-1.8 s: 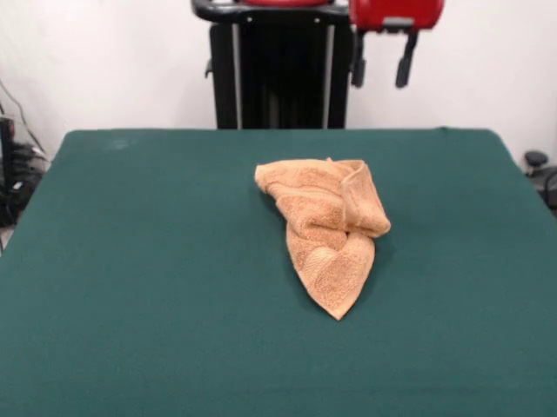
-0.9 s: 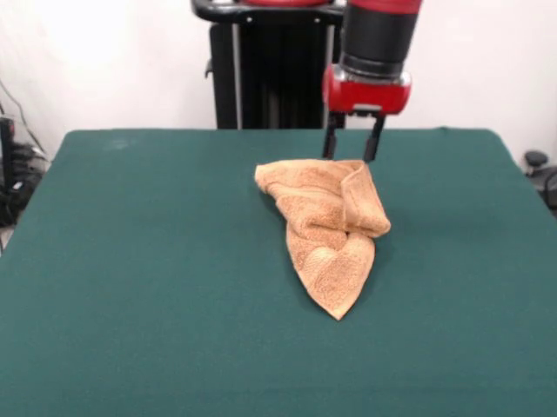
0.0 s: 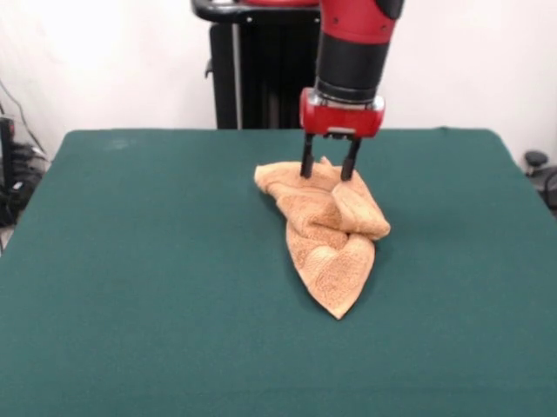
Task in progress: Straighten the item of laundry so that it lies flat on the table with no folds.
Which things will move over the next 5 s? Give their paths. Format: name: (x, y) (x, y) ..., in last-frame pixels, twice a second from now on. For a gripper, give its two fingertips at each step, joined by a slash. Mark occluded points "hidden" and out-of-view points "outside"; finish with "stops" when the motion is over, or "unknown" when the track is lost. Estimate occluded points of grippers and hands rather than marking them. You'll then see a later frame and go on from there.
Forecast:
orange towel: (328, 225) (332, 232) (336, 236) (341, 234) (347, 234) (351, 235) (353, 231) (345, 217) (324, 204) (302, 182) (282, 161)
red gripper with black fingers: (305, 176)/(346, 180) (316, 193)/(357, 192) (332, 199)/(375, 196) (352, 195)/(396, 192) (372, 202)/(414, 199) (403, 226)/(416, 222) (403, 214)/(417, 211) (385, 179)/(400, 174) (335, 146)/(350, 141) (309, 112)/(322, 108) (289, 82)/(302, 79)

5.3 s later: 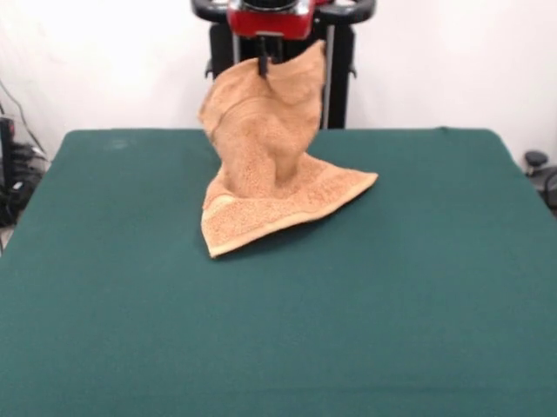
orange towel: (270, 158) (266, 156) (260, 144) (256, 150) (262, 189) (275, 242) (284, 262) (295, 266) (314, 258) (320, 257) (321, 248)
red gripper with black fingers: (262, 75)/(277, 73) (248, 76)/(263, 75) (253, 67)/(268, 64) (259, 40)/(277, 37) (257, 63)/(278, 59) (252, 116)/(274, 113) (271, 147)/(293, 142) (304, 155)/(325, 151) (335, 142)/(353, 140) (339, 142)/(356, 140) (339, 134)/(353, 132)

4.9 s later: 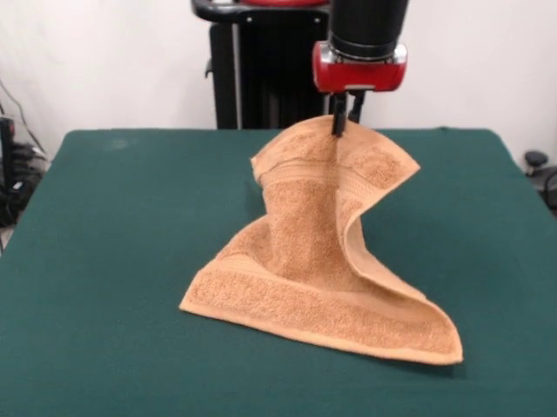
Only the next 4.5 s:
orange towel: (321, 250) (322, 238) (333, 238) (347, 233) (350, 230) (353, 235) (359, 236) stops
red gripper with black fingers: (337, 136)/(352, 133) (346, 130)/(359, 128) (373, 138)/(387, 135) (400, 138)/(413, 134) (400, 135)/(418, 132) (385, 135)/(426, 134) (371, 116)/(413, 118) (316, 111)/(361, 114) (278, 129)/(326, 136) (236, 128)/(284, 137)

